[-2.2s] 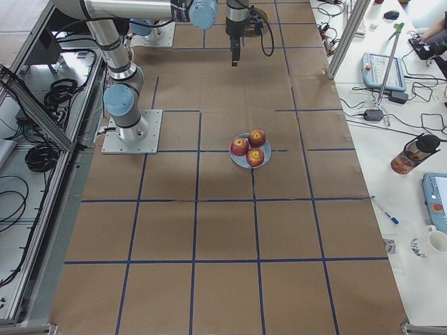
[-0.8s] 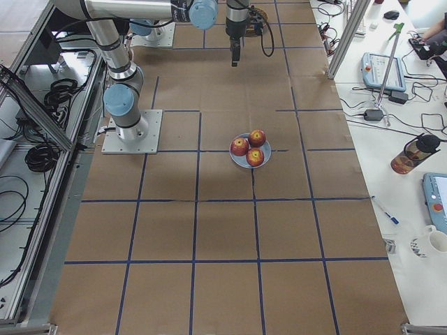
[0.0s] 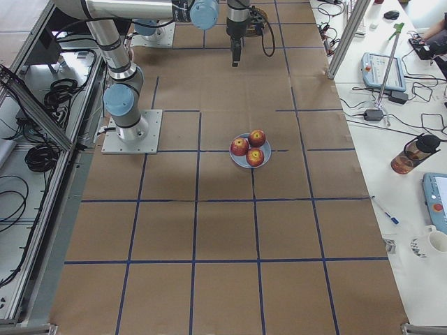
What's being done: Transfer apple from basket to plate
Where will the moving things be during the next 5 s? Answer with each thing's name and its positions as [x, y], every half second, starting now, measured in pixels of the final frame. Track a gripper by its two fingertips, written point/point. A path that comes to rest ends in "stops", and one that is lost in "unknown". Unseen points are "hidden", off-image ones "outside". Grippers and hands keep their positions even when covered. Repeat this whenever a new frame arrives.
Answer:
red-yellow apple: hidden hidden hidden hidden hidden hidden hidden hidden [254, 51] [252, 60] [249, 71]
right gripper: outside outside outside outside outside outside outside [253, 34]/[251, 28] [256, 51]/[253, 44] [254, 64]/[251, 57] [252, 75]/[249, 68]

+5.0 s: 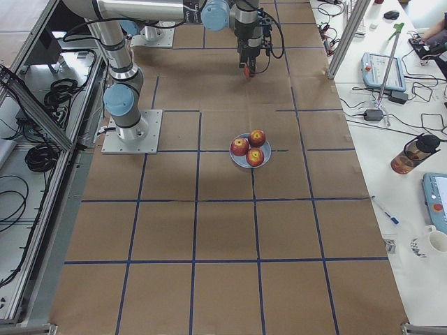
red-yellow apple: [249, 71] [249, 71] [249, 71] [249, 71] [249, 71] [249, 71] [249, 71] [249, 71] [251, 69] [254, 69] [264, 77]
left gripper: [242, 68]/[242, 61] [242, 68]/[242, 61] [242, 68]/[242, 61] [244, 67]/[244, 60] [248, 65]/[248, 59] [251, 63]/[251, 57] [252, 69]/[251, 62] [252, 77]/[250, 69] [253, 76]/[251, 68] [257, 75]/[255, 67] [269, 84]/[265, 76]
right gripper: [252, 75]/[249, 68] [252, 67]/[249, 60] [252, 59]/[249, 52] outside outside outside outside outside outside outside outside

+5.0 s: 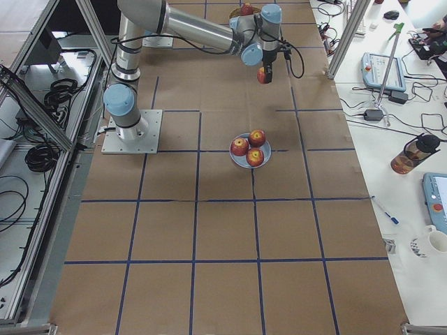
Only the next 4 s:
red-yellow apple: [264, 75] [270, 105] [262, 123] [252, 139] stops
left gripper: [268, 82]/[265, 74] [276, 112]/[269, 103] [268, 130]/[260, 120] [258, 147]/[250, 136] [265, 143]/[258, 130] [273, 139]/[266, 123] [268, 106]/[263, 91] [258, 77]/[255, 65] [247, 70]/[245, 61]

